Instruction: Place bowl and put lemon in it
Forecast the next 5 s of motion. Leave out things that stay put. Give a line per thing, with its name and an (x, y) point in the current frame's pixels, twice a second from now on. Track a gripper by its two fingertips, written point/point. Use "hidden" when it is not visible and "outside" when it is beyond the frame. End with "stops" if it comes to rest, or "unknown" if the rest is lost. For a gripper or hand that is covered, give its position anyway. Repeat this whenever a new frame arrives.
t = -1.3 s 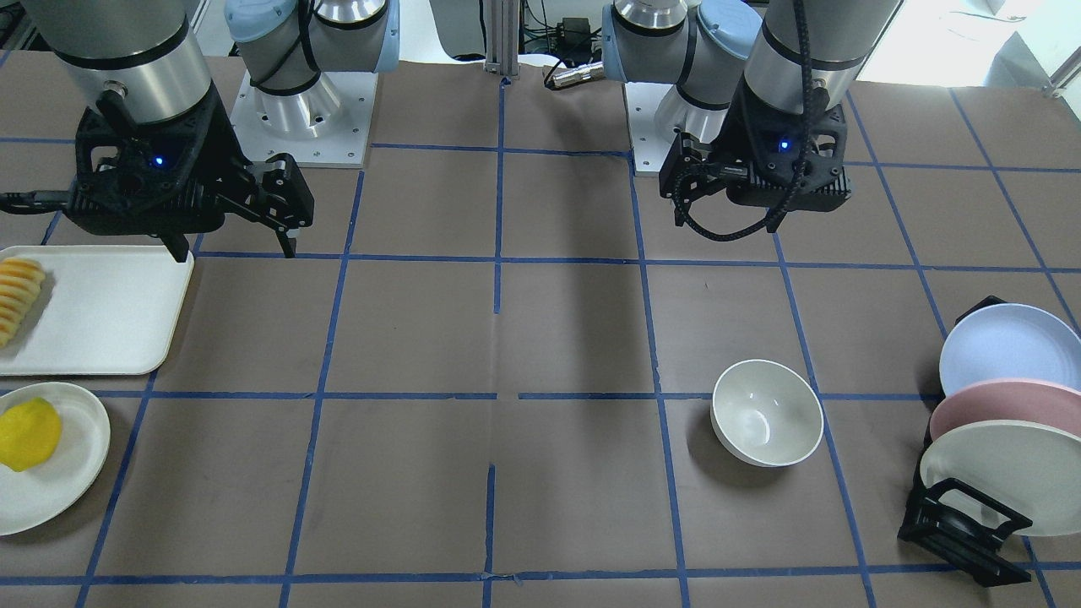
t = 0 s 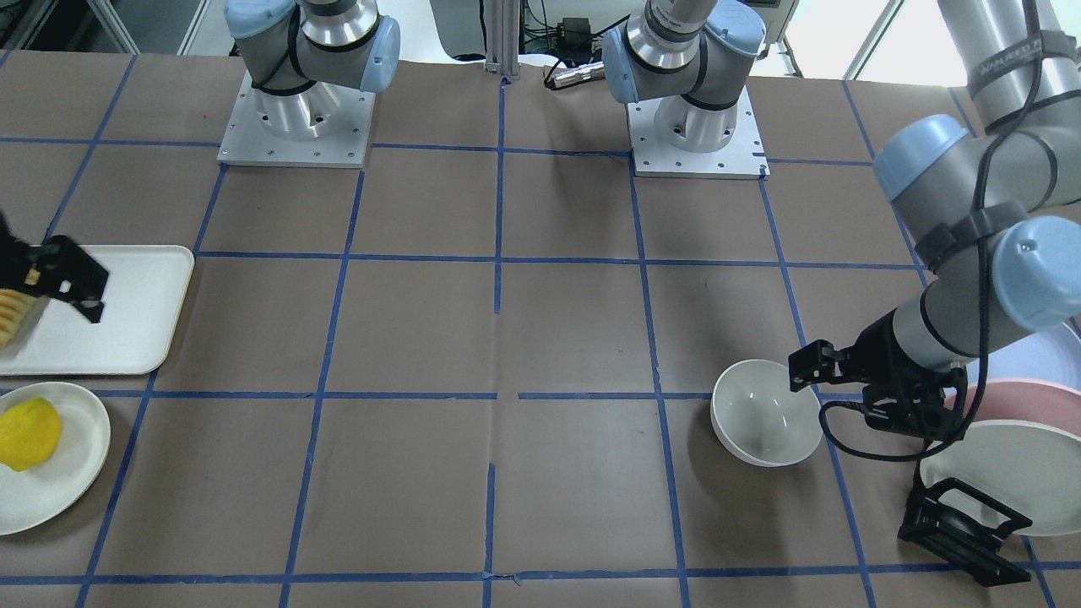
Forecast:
white bowl: (767, 412) (768, 412) (768, 412) (731, 404) (667, 391) (553, 376) (497, 382) stops
yellow lemon: (27, 434) (27, 434) (27, 434) (24, 434) (20, 434) (10, 415) (76, 400) (253, 399) (430, 397) (492, 398) (493, 401)
robot's left gripper: (860, 396)/(794, 384) (853, 419)/(793, 412) (825, 420)/(787, 417) (803, 414)/(803, 414) (746, 399)/(746, 399) (596, 375)/(596, 375) (546, 382)/(546, 382) (567, 396)/(546, 396) (698, 346)/(626, 339) (780, 245)/(699, 240) (789, 229)/(708, 225)
robot's right gripper: (97, 317)/outside outside (1, 397)/outside (55, 430)/outside (54, 442)/(5, 449) (17, 423)/outside (112, 398)/(57, 403) (312, 406)/(262, 408) (462, 404)/(417, 404) (512, 410)/(470, 411) (520, 405)/(471, 406)

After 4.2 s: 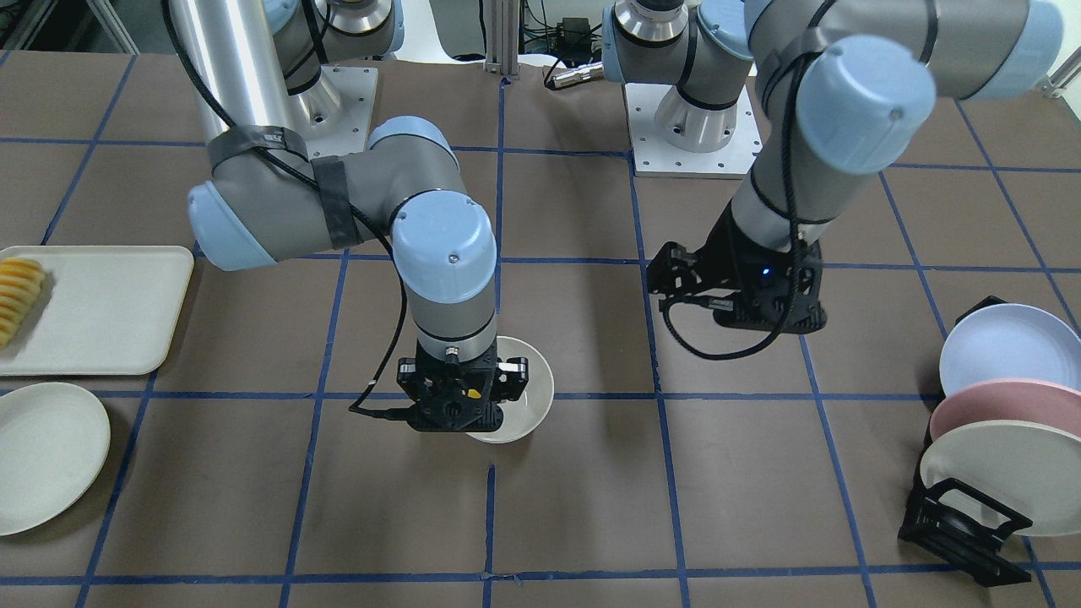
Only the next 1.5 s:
robot's left gripper: (739, 313)/(663, 306) (785, 232)/(704, 228) (790, 227)/(709, 223) (792, 224)/(710, 220)
robot's right gripper: (490, 404)/(446, 404) (515, 409)/(474, 410) (526, 403)/(464, 405) (494, 366)/(420, 367)

